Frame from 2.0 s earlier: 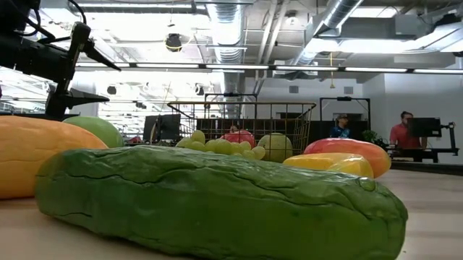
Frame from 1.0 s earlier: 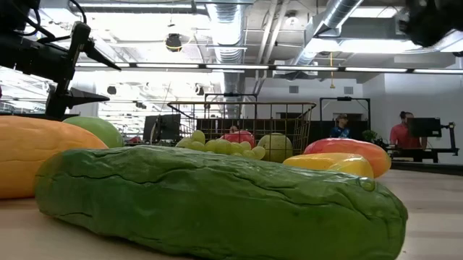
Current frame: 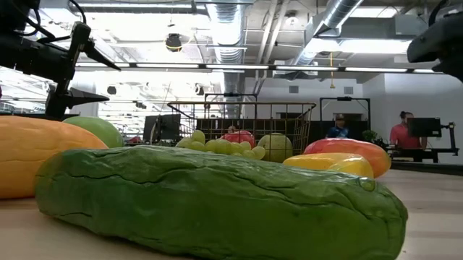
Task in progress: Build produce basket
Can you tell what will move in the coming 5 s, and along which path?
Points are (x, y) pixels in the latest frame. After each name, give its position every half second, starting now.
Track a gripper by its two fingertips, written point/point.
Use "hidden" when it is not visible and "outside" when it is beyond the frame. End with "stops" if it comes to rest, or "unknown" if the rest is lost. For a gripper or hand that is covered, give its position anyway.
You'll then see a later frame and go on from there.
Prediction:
dark red round fruit: hidden hidden hidden (444, 139) (299, 87) (219, 90) (205, 111) (206, 113) (207, 143) (208, 150) (208, 150)
robot's right gripper: outside outside outside (436, 140)/outside (250, 53)/(272, 71) (195, 81)/(215, 99) (192, 105)/(213, 120) (193, 106)/(216, 121) (190, 101)/(217, 120) (284, 59)/(310, 77) (314, 61)/(350, 75)

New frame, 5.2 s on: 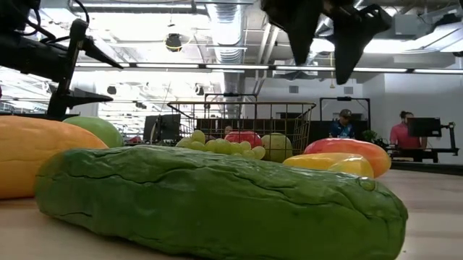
green cucumber: (221, 204) (221, 204) (221, 204) (241, 187) (257, 59) (253, 79) (250, 99) (251, 115) (258, 124) (262, 130) (261, 131)
robot's right gripper: (304, 67)/(346, 85) (222, 58)/(252, 108) (79, 148)/(183, 195) (215, 238)/(262, 222) (232, 85)/(246, 99) (234, 50)/(242, 56) (241, 91)/(242, 89) (252, 124)/(252, 122) (260, 127)/(258, 125) (258, 117)/(256, 117) (213, 58)/(213, 67)

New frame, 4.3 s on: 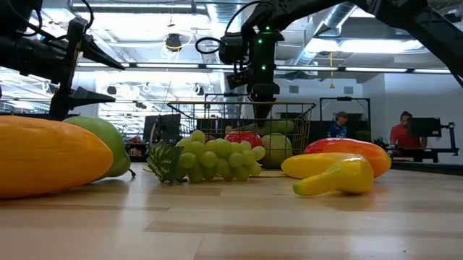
green pear: (91, 148) (91, 148) (91, 148) (91, 148) (91, 148) (112, 148) (132, 146) (135, 58) hidden hidden hidden
green grape bunch: (210, 158) (210, 158) (210, 158) (210, 158) (210, 158) (214, 157) (219, 156) (216, 157) (207, 159) stops
robot's right gripper: (261, 127)/(259, 124) (235, 81)/(236, 87) (175, 11)/(178, 29) outside/(104, 12) (41, 95)/(82, 114) (62, 146)/(101, 153) (87, 159)/(118, 162) outside/(117, 26) outside outside outside

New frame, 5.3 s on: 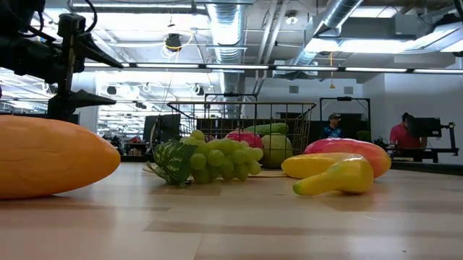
green pear: hidden hidden hidden (214, 118) (211, 117) (212, 123) (212, 128) (213, 134) (215, 140) (217, 145) (218, 147)
robot's right gripper: outside (182, 65)/(196, 68) (193, 112)/(199, 110) (193, 117)/(198, 115) (194, 117)/(198, 115) (194, 116)/(199, 115) (191, 130)/(196, 128) (192, 131)/(198, 129) (216, 80)/(224, 87) (276, 25)/(291, 43) (346, 101)/(364, 109)

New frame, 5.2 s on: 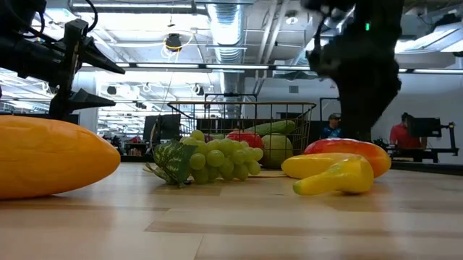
red-orange mango: (347, 158) (349, 158) (307, 93) (265, 28) (237, 67) (208, 106) (200, 121) (198, 127) stops
robot's right gripper: (345, 132)/(361, 134) (341, 165)/(353, 161) (342, 157)/(352, 157) (248, 22)/(262, 50) (193, 72)/(212, 89) (186, 114)/(207, 127) (184, 111)/(210, 127) (191, 47)/(214, 74) (169, 5)/(186, 51) outside/(84, 38) outside/(16, 118)

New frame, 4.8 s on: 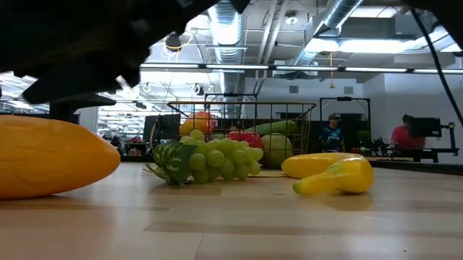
orange papaya: (53, 157) (53, 157) (52, 140) (129, 66) (216, 57) (235, 111) (235, 123) stops
yellow crookneck squash: (338, 177) (338, 177) (338, 177) (338, 177) (338, 177) (338, 177) (338, 177) (338, 177) (338, 177) (331, 176) (295, 171)
yellow oblong fruit: (323, 166) (323, 166) (323, 166) (323, 166) (323, 166) (323, 166) (323, 166) (323, 166) (323, 166) (322, 166) (313, 165)
robot's right gripper: outside/(28, 96) (1, 144)/(58, 147) (21, 147)/(55, 148) (118, 8)/(130, 28) (222, 43)/(227, 49) (237, 111)/(241, 113) (236, 116)/(242, 119) (273, 46)/(271, 58) (342, 42)/(297, 53) (350, 134)/(297, 140) (372, 173)/(319, 180)

